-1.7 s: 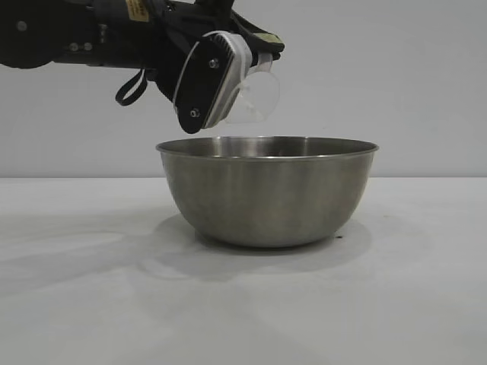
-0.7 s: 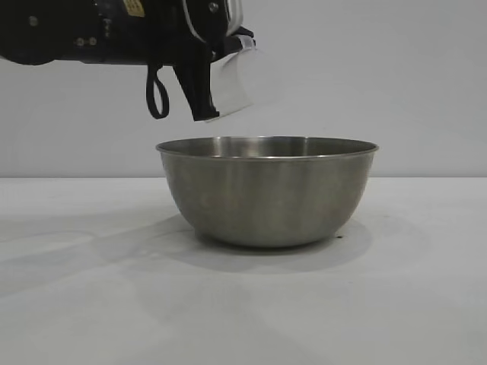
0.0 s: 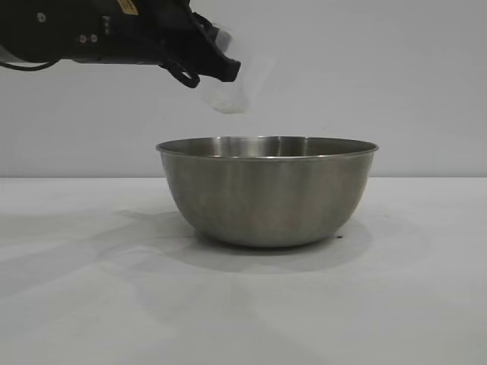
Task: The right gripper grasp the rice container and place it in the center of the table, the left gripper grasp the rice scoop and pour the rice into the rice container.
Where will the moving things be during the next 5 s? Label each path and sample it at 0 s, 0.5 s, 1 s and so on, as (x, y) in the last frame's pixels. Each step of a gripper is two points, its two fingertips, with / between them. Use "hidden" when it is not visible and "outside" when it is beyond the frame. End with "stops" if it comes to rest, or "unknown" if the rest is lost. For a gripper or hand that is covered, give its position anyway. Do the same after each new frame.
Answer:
translucent plastic measuring cup: (232, 75) (217, 70) (193, 60) (152, 55) (117, 69) (105, 112) (103, 159) (104, 182) (107, 189) (109, 193) (109, 193)
robot's left gripper: (227, 46)/(227, 46) (217, 46)/(217, 46) (181, 47)/(181, 47) (133, 50)/(133, 50) (93, 60)/(93, 60) (81, 100)/(81, 100) (77, 155)/(77, 155) (74, 176)/(74, 176) (77, 191)/(77, 191) (75, 193)/(78, 193) (56, 213)/(64, 213)

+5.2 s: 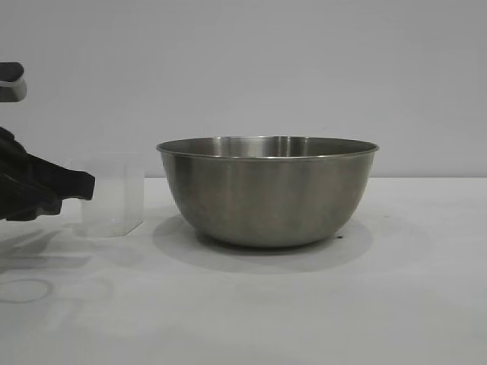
robot's left gripper: (45, 213)/(53, 213) (36, 198)/(45, 197) (18, 198)/(26, 198) outside outside outside outside outside outside outside outside

